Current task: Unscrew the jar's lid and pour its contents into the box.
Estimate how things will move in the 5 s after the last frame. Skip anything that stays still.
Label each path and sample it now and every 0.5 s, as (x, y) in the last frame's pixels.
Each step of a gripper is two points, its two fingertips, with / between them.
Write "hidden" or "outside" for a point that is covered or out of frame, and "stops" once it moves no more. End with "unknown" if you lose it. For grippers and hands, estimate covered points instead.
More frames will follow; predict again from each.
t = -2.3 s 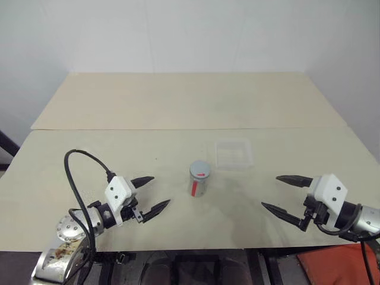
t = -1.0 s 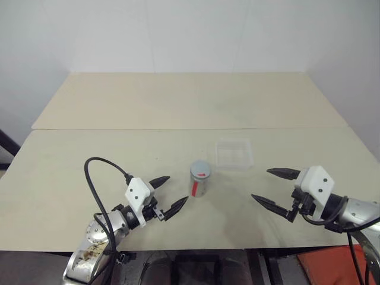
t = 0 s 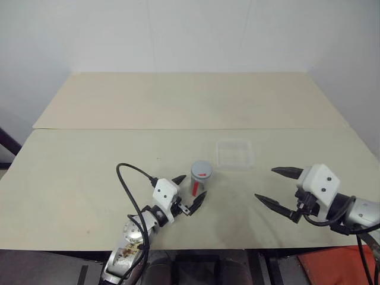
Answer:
silver jar with red stripe: (198, 182) (198, 182) (199, 181) (195, 175) (190, 167) (193, 165) (197, 166) (198, 167) (199, 170) (201, 173) (200, 176)
grey lid with red mark: (200, 170) (200, 170) (200, 168) (196, 162) (191, 155) (194, 152) (199, 154) (201, 154) (201, 158) (205, 163) (202, 164)
left gripper: (186, 175)/(207, 191) (189, 172)/(210, 186) (192, 171)/(211, 182) (190, 165)/(207, 178) (187, 159)/(202, 173) (190, 157)/(204, 172) (194, 159)/(208, 174) (195, 159)/(209, 175) (195, 163)/(209, 178) (197, 166)/(211, 182) (197, 169)/(210, 186)
right gripper: (271, 169)/(254, 194) (276, 164)/(258, 188) (277, 163)/(259, 186) (255, 155)/(235, 177) (227, 145)/(206, 165) (208, 142)/(187, 162) (204, 140)/(184, 160) (202, 142)/(186, 157) (199, 146)/(186, 163) (199, 151)/(192, 171) (192, 154)/(195, 176)

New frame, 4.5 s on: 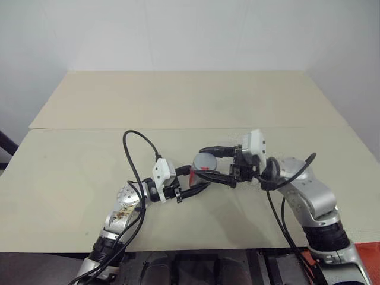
silver jar with red stripe: (201, 173) (200, 176) (202, 171) (204, 168) (205, 166) (205, 166) (207, 172) (206, 173) (206, 173) (206, 172) (206, 169)
grey lid with red mark: (205, 163) (202, 164) (205, 160) (207, 155) (208, 153) (208, 153) (211, 161) (208, 162) (207, 163) (208, 161) (207, 158)
left gripper: (197, 166)/(211, 182) (197, 169)/(210, 186) (198, 164)/(212, 180) (200, 160)/(214, 175) (199, 157)/(214, 172) (199, 157)/(214, 172) (203, 165)/(217, 179) (203, 165)/(217, 180) (202, 165)/(218, 180) (202, 163)/(217, 178) (201, 161)/(216, 175)
right gripper: (199, 151)/(192, 171) (192, 154)/(195, 176) (203, 143)/(195, 168) (210, 137)/(191, 163) (212, 134)/(190, 154) (206, 140)/(190, 154) (203, 149)/(197, 169) (195, 153)/(198, 174) (203, 148)/(209, 175) (210, 140)/(206, 172) (211, 135)/(194, 163)

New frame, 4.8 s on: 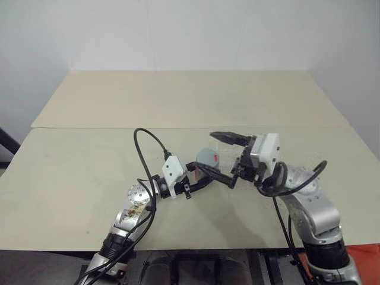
right gripper: (210, 134)/(194, 163) (212, 137)/(194, 163) (215, 141)/(194, 163) (224, 146)/(203, 168) (231, 148)/(211, 170) (211, 140)/(192, 164) (209, 139)/(190, 160) (216, 143)/(196, 165) (232, 145)/(212, 166) (228, 147)/(209, 171) (218, 146)/(201, 171)

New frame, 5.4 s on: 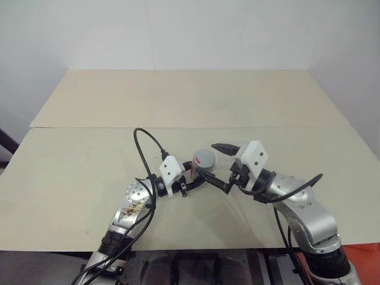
silver jar with red stripe: (201, 169) (201, 169) (201, 168) (203, 168) (202, 159) (201, 155) (207, 141) (233, 125) (226, 137) (209, 133) (192, 130)
grey lid with red mark: (204, 159) (204, 159) (206, 154) (227, 152) (271, 191) (273, 199) (274, 200) (278, 202) (277, 202) stops
left gripper: (197, 161)/(211, 174) (197, 161)/(211, 174) (197, 160)/(211, 173) (199, 161)/(212, 173) (197, 153)/(211, 165) (196, 149)/(209, 161) (202, 135)/(213, 144) (235, 120)/(241, 117) (228, 134)/(237, 133) (207, 131)/(219, 132) (185, 127)/(201, 131)
right gripper: (211, 145)/(195, 169) (207, 148)/(195, 166) (209, 145)/(196, 161) (231, 144)/(217, 158) (275, 185)/(260, 193) (280, 185)/(261, 194) (289, 154)/(262, 170) (290, 154)/(262, 169) (290, 156)/(261, 169) (284, 159)/(256, 172) (278, 162)/(252, 175)

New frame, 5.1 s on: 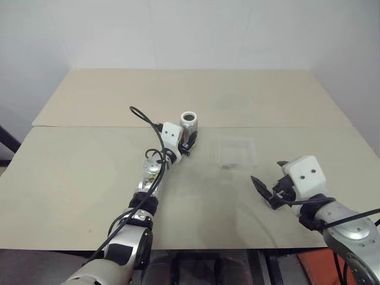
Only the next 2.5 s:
left gripper: (181, 126)/(197, 131) (176, 132)/(193, 137) (168, 139)/(191, 145) (158, 152)/(177, 165) (148, 168)/(163, 189) (145, 175)/(157, 199)
right gripper: (277, 162)/(251, 176) (275, 162)/(249, 176) (272, 162)/(247, 176) (264, 165)/(244, 182) (279, 176)/(265, 199) (286, 180)/(274, 207)

